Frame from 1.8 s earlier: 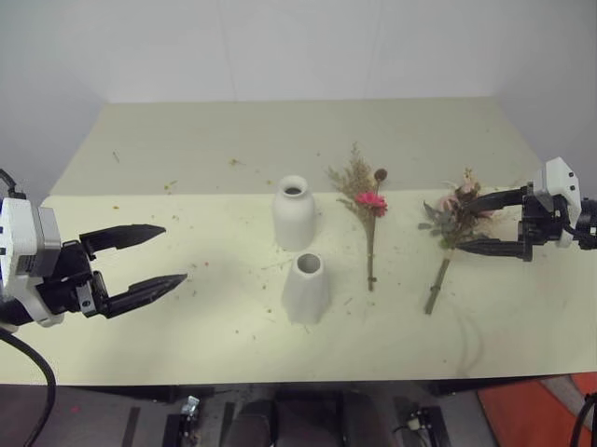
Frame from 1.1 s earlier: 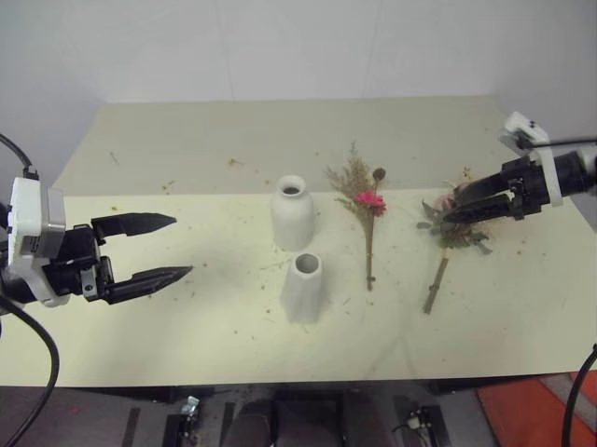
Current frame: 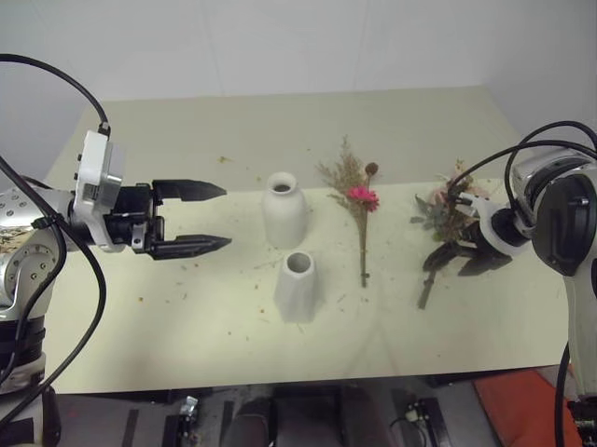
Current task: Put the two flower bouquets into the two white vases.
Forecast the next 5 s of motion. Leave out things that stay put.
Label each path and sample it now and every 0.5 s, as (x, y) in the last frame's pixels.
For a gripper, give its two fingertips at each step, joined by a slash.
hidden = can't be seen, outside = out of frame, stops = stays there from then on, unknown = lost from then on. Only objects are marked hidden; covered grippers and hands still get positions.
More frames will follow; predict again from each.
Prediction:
pale pink rose bouquet: (448, 220) (442, 217) (435, 168) (428, 79) (358, 33) (292, 41) (270, 49) (265, 57) (256, 80) (238, 105) (229, 114)
left gripper: (227, 192)/(232, 240) (227, 192)/(232, 240) (226, 189)/(233, 236) (215, 183)/(228, 225) (202, 183)/(221, 219) (200, 186)/(221, 219) (202, 187)/(223, 220) (202, 187)/(224, 221) (202, 190)/(224, 223) (202, 192)/(224, 224) (204, 195)/(224, 228)
right gripper: (458, 274)/(424, 269) (427, 255)/(414, 252) (430, 211)/(423, 206) (412, 125)/(408, 122) (344, 76)/(339, 77) (288, 88)/(281, 92) (269, 110)/(262, 114) (266, 129)/(259, 133) (272, 145)/(258, 166) (277, 158)/(263, 193) (323, 164)/(312, 201)

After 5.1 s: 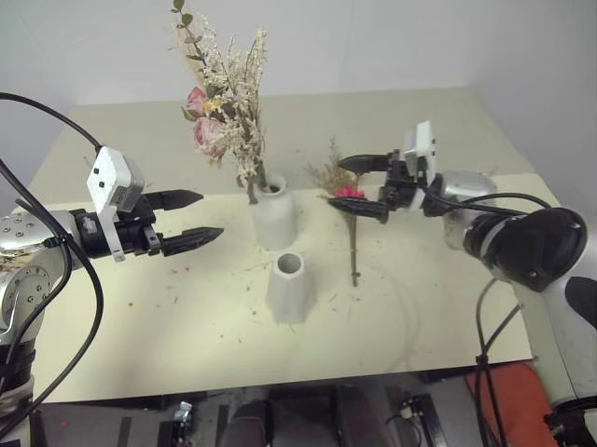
pale pink rose bouquet: (229, 114) (229, 114) (243, 112) (249, 111) (251, 111) stops
magenta daisy and dried grass bouquet: (346, 200) (346, 200) (353, 201) (357, 202) (357, 202) (354, 201) (354, 178) (374, 120) (394, 61) (325, 85) (295, 100)
left gripper: (204, 197)/(224, 229) (213, 192)/(233, 225) (219, 195)/(238, 228) (221, 195)/(231, 236) (225, 193)/(228, 240) (231, 205)/(230, 252) (231, 216)/(227, 264) (227, 224)/(219, 275) (222, 233)/(211, 287) (219, 245)/(214, 299) (219, 247)/(215, 300)
right gripper: (338, 164)/(327, 201) (368, 133)/(338, 156) (388, 102)/(350, 117) (399, 131)/(358, 171) (389, 158)/(358, 206) (370, 205)/(357, 226) (359, 203)/(361, 210) (363, 152)/(360, 156) (368, 101)/(359, 102) (310, 146)/(301, 150) (293, 175)/(285, 179)

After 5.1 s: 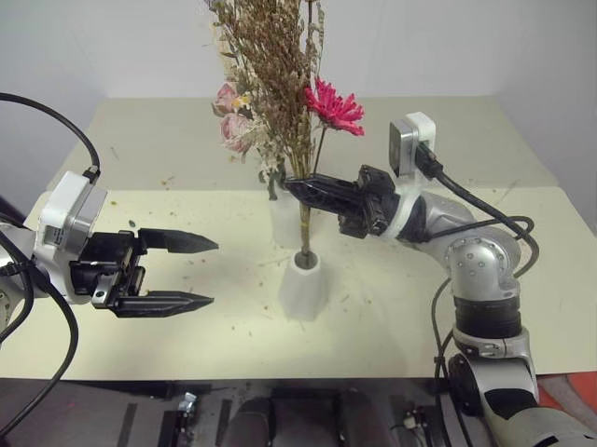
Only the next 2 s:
magenta daisy and dried grass bouquet: (291, 102) (271, 126) (266, 150) (281, 162) (312, 168)
right gripper: (291, 180)/(284, 184) (296, 215)/(289, 221) (299, 218)/(293, 245) (320, 221)/(314, 264) (366, 233)/(366, 273)

